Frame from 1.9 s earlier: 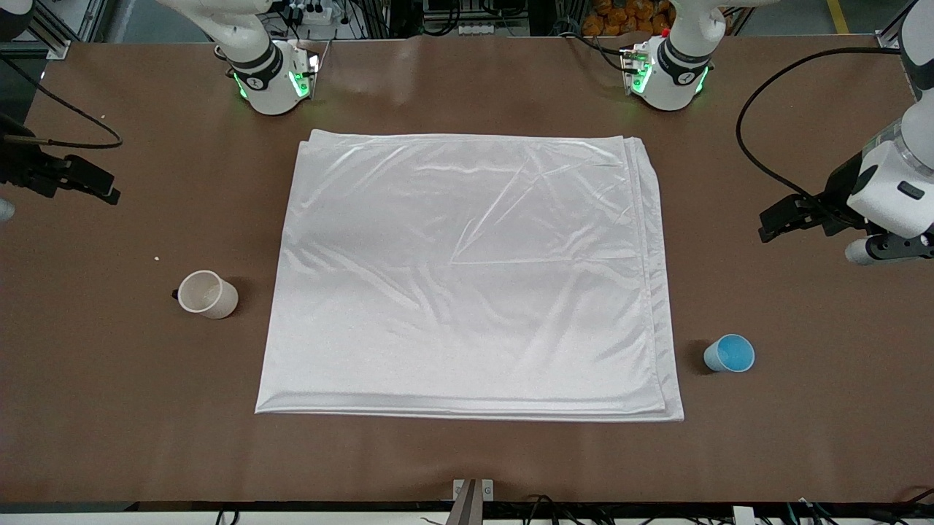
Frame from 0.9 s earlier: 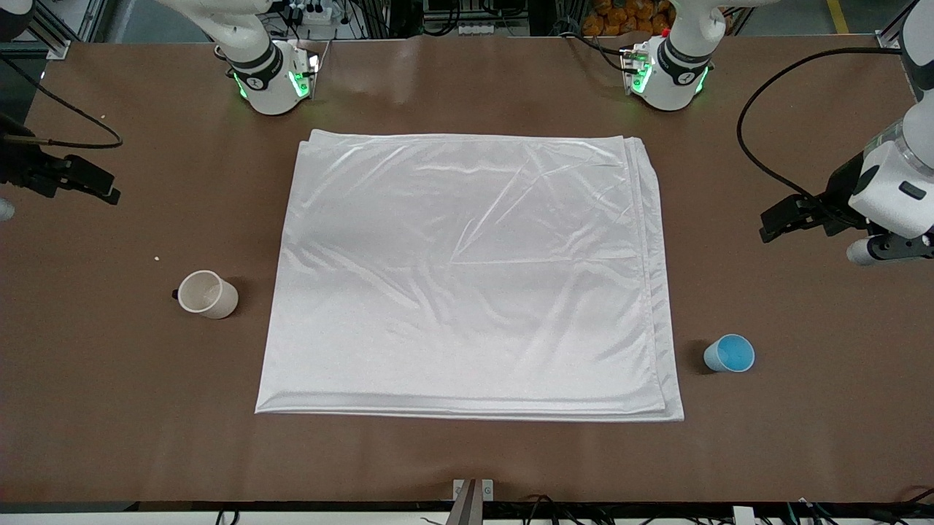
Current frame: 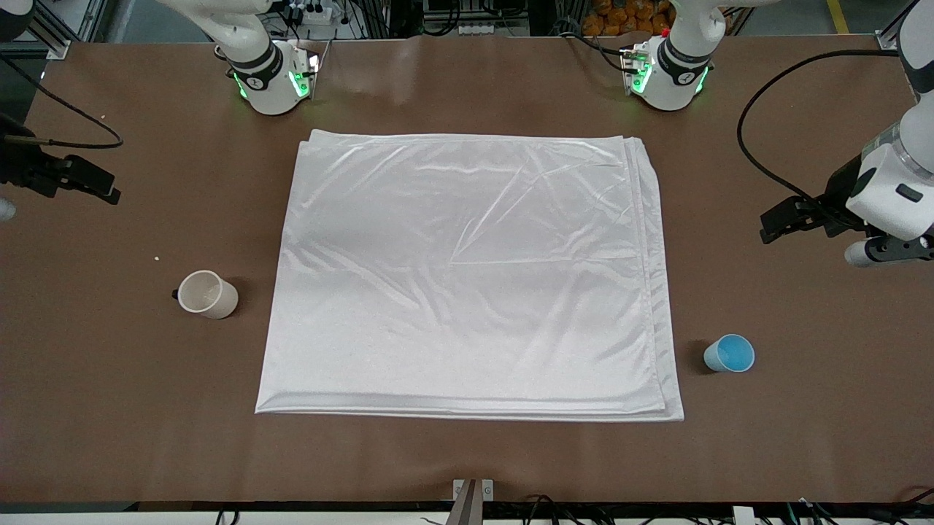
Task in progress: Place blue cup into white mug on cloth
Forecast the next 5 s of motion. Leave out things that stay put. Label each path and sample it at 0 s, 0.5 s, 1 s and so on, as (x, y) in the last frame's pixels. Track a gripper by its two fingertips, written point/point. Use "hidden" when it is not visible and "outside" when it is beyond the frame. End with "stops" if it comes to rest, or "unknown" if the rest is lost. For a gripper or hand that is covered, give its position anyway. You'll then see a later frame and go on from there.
white mug: (207, 295) (207, 295) (207, 295) (207, 295) (207, 295) (207, 295) (207, 295) (207, 295) (207, 295) (209, 298) (226, 299)
robot's left gripper: (765, 239)/(823, 232) (768, 256)/(826, 248) (770, 295)/(824, 285) (743, 322)/(790, 314) (731, 334)/(774, 325) (726, 345)/(768, 338) (745, 347)/(786, 342) (733, 348)/(767, 346) (741, 349)/(744, 349) (748, 357)/(750, 357) (743, 357)/(745, 357)
robot's right gripper: (58, 191)/(115, 198) (57, 195)/(114, 200) (36, 233)/(92, 220) (52, 276)/(97, 245) (93, 304)/(121, 265) (125, 312)/(146, 272) (152, 316)/(162, 277) (169, 317)/(176, 279) (176, 313)/(181, 283) (180, 304)/(182, 296) (194, 310)/(195, 302)

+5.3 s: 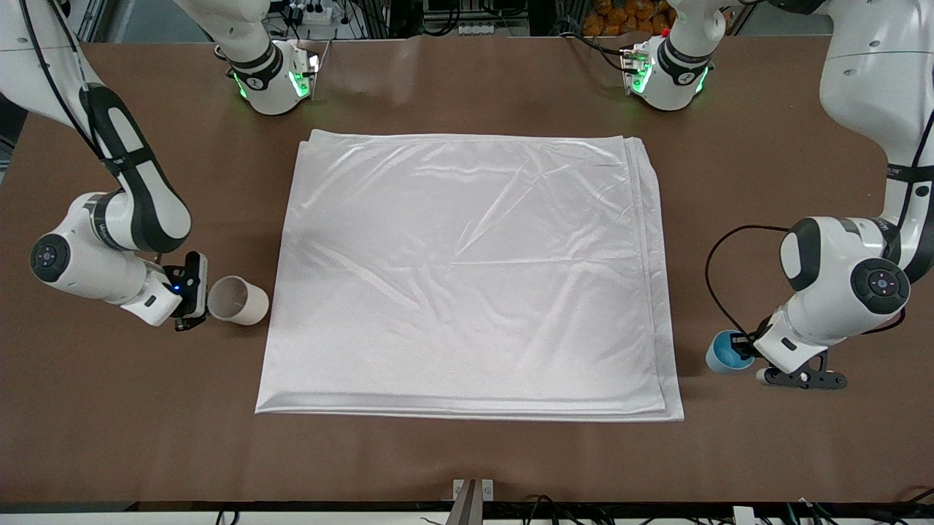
white mug: (236, 300) (293, 296) (349, 292) (387, 279) (423, 261) stops
blue cup: (730, 351) (748, 341) (766, 330) (778, 316) (746, 302) (700, 293) (661, 286) (642, 284) (566, 272) (491, 261) (450, 256)
robot's left gripper: (743, 356)/(745, 356) (754, 346)/(756, 346) (783, 336)/(785, 336) (816, 324)/(818, 324) (763, 310)/(766, 310) (694, 295)/(696, 295) (676, 291)/(678, 291) (670, 290)/(673, 290) (589, 272)/(592, 272) (496, 258)/(498, 258) (463, 259)/(465, 259)
robot's right gripper: (213, 311)/(213, 303) (269, 313)/(269, 305) (322, 303)/(322, 295) (364, 285)/(365, 277) (391, 269)/(392, 261) (396, 267)/(397, 258) (395, 277)/(399, 250) (351, 285)/(362, 247) (246, 253)/(277, 213) (141, 216)/(190, 180) (100, 203)/(156, 173)

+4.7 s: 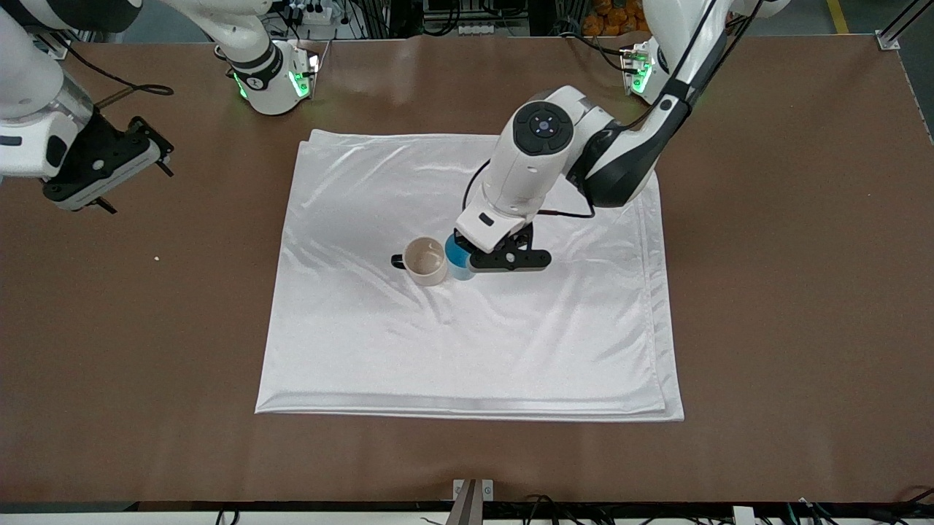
blue cup: (461, 257) (443, 255) (427, 254) stops
robot's left gripper: (480, 256)/(482, 255) (454, 257)/(456, 257) (443, 247)/(445, 247) (438, 241)/(440, 242) (431, 246)/(442, 246) (416, 251)/(458, 252) (445, 262)/(493, 259) (512, 264)/(564, 258) (601, 263)/(658, 258) (665, 261)/(722, 256) (717, 255)/(775, 251)
robot's right gripper: (114, 207)/(166, 174) (98, 200)/(156, 172) (98, 196)/(157, 170) (78, 195)/(137, 171) (78, 184)/(138, 174) (77, 180)/(135, 180) (74, 185)/(130, 189) (44, 189)/(100, 197) (43, 190)/(98, 198) (40, 198)/(96, 205) (42, 201)/(99, 208)

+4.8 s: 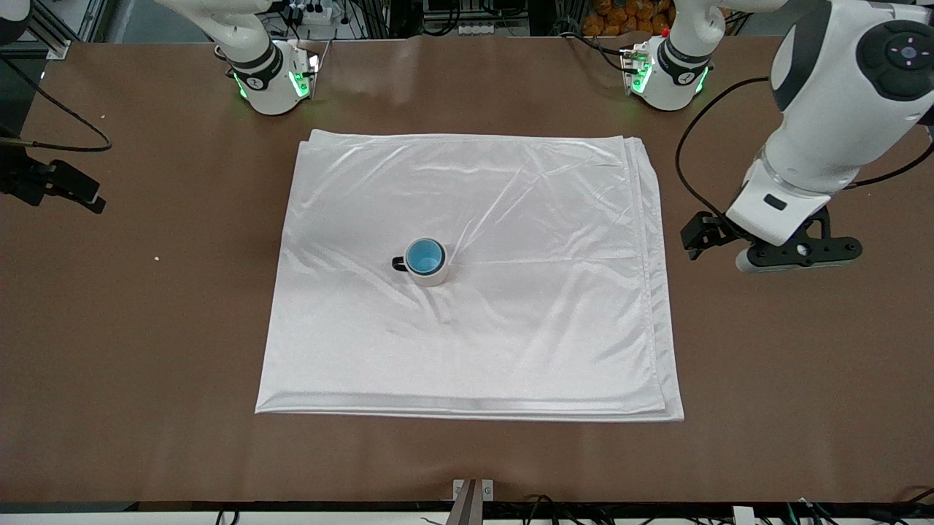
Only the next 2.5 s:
robot's left gripper: (692, 256)/(750, 251) (733, 249)/(791, 243) (750, 247)/(808, 240) (764, 240)/(821, 233) (780, 241)/(839, 234) (781, 240)/(841, 235)

